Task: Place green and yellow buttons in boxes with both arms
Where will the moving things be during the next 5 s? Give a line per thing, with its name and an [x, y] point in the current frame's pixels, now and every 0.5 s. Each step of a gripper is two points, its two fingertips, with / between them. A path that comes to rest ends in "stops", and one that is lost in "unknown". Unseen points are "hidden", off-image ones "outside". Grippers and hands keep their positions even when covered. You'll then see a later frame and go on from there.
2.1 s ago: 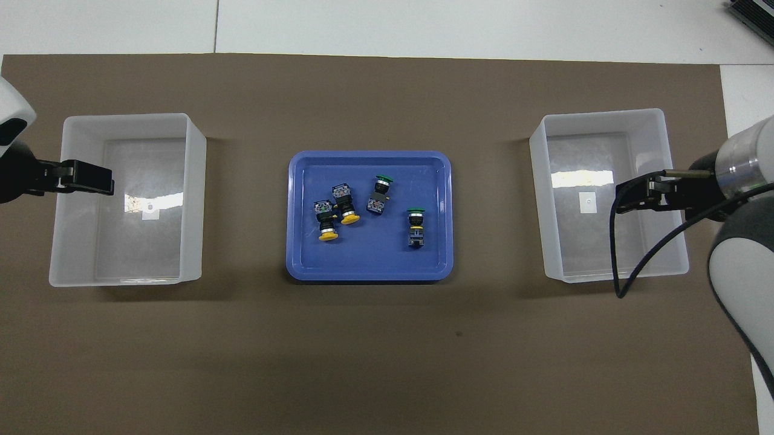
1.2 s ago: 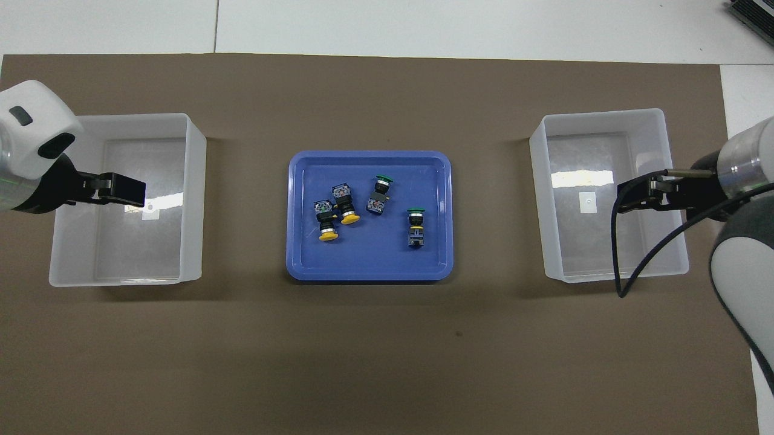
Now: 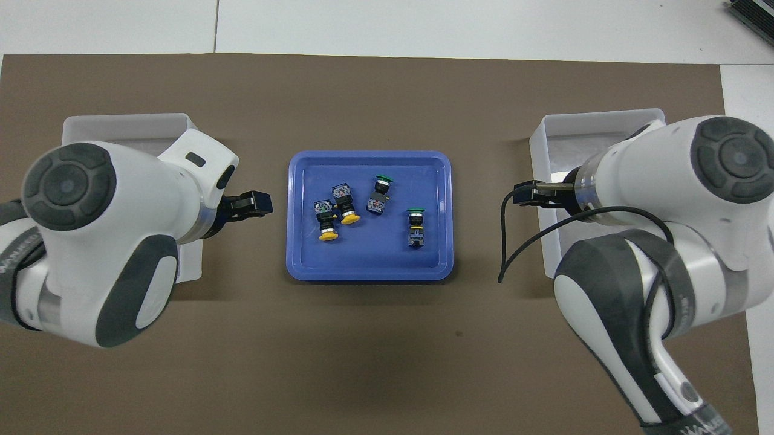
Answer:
yellow button: [325, 220] [325, 220] [325, 220] [325, 220] [325, 220] [325, 220] [325, 220] hidden [287, 186] [226, 173] [138, 168]
green button: [416, 228] [416, 228] [416, 228] hidden hidden hidden hidden [599, 162] [610, 165] [617, 171] [618, 175]
robot's left gripper: [258, 208]/[206, 221] [294, 205]/[247, 222] [294, 205]/[248, 223] [296, 209]/[251, 226] [330, 219]/[297, 232] [338, 220]/[311, 232] [339, 226]/[322, 232] [335, 219]/[318, 225] [305, 194]/[286, 202] [256, 183]/[236, 193] [144, 172]/[123, 181]
robot's right gripper: [577, 205]/[523, 200] [506, 212]/[458, 208] [461, 213]/[416, 212] [439, 219]/[396, 221] [429, 225]/[397, 227] [430, 219]/[415, 220] [515, 191]/[499, 192] [599, 166]/[582, 169] [616, 162]/[601, 164] [627, 174]/[613, 175] [629, 173]/[606, 174]

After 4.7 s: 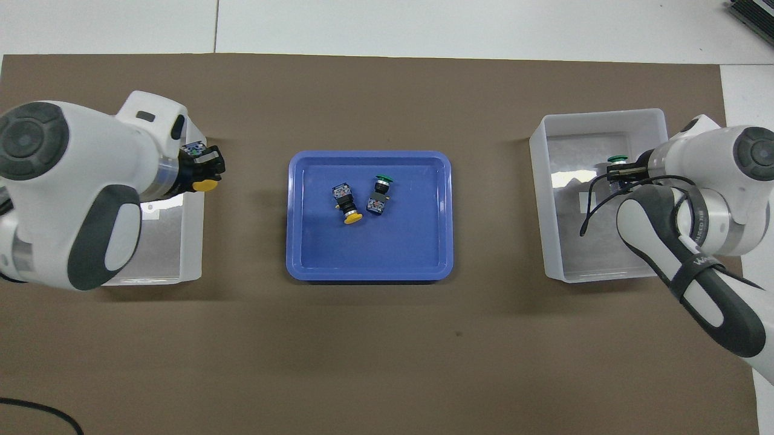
yellow button: [200, 167] [105, 169] [122, 182] [149, 188] [169, 193] [174, 196] [174, 196] hidden hidden [174, 196] [174, 196]
green button: [380, 195] [380, 195] [380, 195] [380, 195] [380, 195] [380, 195] hidden hidden hidden [537, 149] [583, 158]
robot's left gripper: [215, 174]/[195, 184] [116, 178]/[94, 185] [133, 192]/[112, 197] [159, 198]/[139, 202] [177, 198]/[146, 203] [177, 186]/[135, 192] [206, 179]/[164, 189] [249, 178]/[211, 194] [288, 178]/[257, 195] [336, 189]/[308, 205] [351, 188]/[326, 203]
robot's right gripper: [626, 175]/[612, 176] [631, 169]/[604, 171] [612, 159]/[569, 161] [543, 166]/[497, 161] [466, 170]/[423, 158] [411, 184]/[372, 172] [399, 190]/[361, 181] [392, 197]/[375, 192] [435, 168]/[417, 164] [554, 148]/[532, 146] [599, 159]/[579, 159]

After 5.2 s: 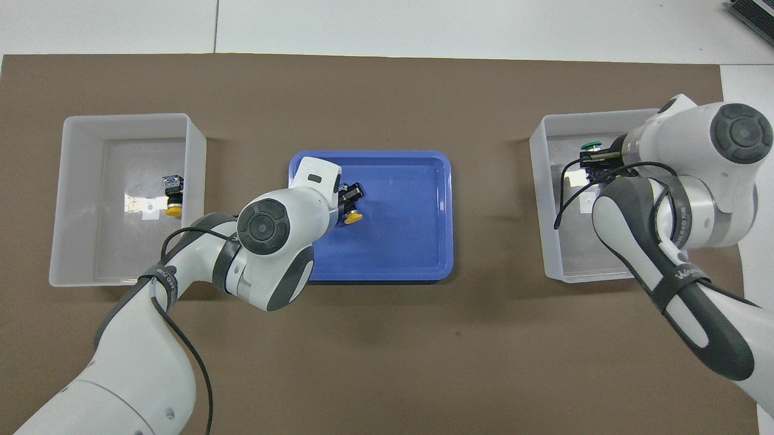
yellow button: [346, 204] [348, 204] [340, 202] [251, 179] [126, 165] [124, 178] [145, 192] stops
green button: [594, 163] [589, 179] [588, 185] stops
robot's left gripper: [355, 192]/[330, 206] [355, 196]/[337, 206] [347, 195]/[328, 205] [261, 172]/[239, 183] [135, 159]/[110, 165] [136, 176]/[113, 179] [155, 188]/[133, 190] [161, 186]/[125, 190] [140, 171]/[98, 173] [125, 167]/[79, 169] [142, 169]/[89, 170]
robot's right gripper: [604, 162]/[585, 163] [602, 179]/[583, 180] [623, 174]/[587, 176] [658, 167]/[605, 162] [645, 192]/[587, 186] [652, 193]/[593, 185] stops

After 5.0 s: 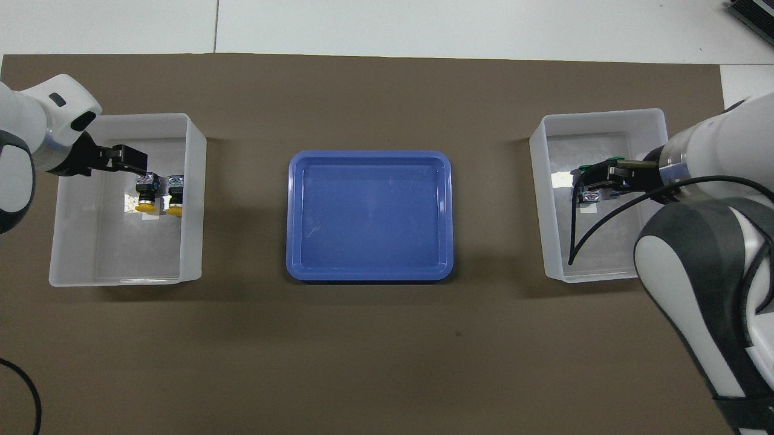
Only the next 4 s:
robot's left gripper: [140, 169]/[88, 170] [140, 174]/[85, 174] [134, 175]/[77, 176] [132, 175]/[76, 175] [131, 174]/[74, 174] [124, 168]/[66, 167] [106, 159]/[44, 156] [104, 159]/[41, 156] [112, 167]/[51, 168]
robot's right gripper: [652, 193]/[593, 185] [652, 193]/[593, 185] [652, 193]/[593, 185] [652, 193]/[593, 185] [652, 193]/[593, 185] [652, 193]/[593, 185] [653, 189]/[595, 181] [663, 198]/[602, 188] [666, 208]/[604, 199]

